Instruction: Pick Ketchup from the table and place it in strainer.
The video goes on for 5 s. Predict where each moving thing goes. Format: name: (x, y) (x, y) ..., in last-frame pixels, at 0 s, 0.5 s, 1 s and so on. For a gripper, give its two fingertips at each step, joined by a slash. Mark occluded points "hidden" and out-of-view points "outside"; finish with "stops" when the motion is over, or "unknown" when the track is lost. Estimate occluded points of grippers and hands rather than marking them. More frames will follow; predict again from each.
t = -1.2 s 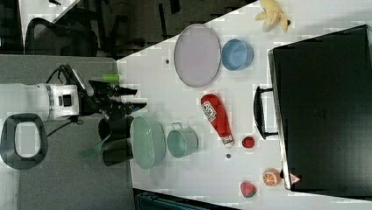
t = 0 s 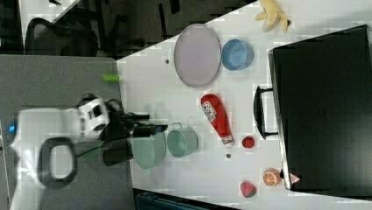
red ketchup bottle: (217, 118) (217, 118) (217, 118) (217, 118) (217, 118) (205, 119) (183, 120) (160, 121) (140, 126) (123, 135) (125, 137)
robot gripper: (167, 127)/(150, 117) (187, 118)/(177, 114) (207, 115)/(200, 113) (220, 116)/(213, 114) (225, 117)/(219, 115) (215, 118)/(209, 116) (192, 119)/(185, 118) (170, 120)/(161, 119) (150, 125)/(141, 124) (132, 135)/(125, 133) (131, 138)/(125, 136)

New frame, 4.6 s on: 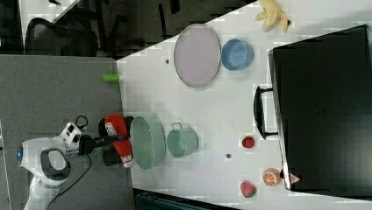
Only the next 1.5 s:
red ketchup bottle: (119, 137) (127, 137) (135, 137) (144, 137)
robot gripper: (127, 137)/(120, 136) (132, 138)/(126, 137) (138, 139)/(132, 137) (144, 139)/(138, 138)

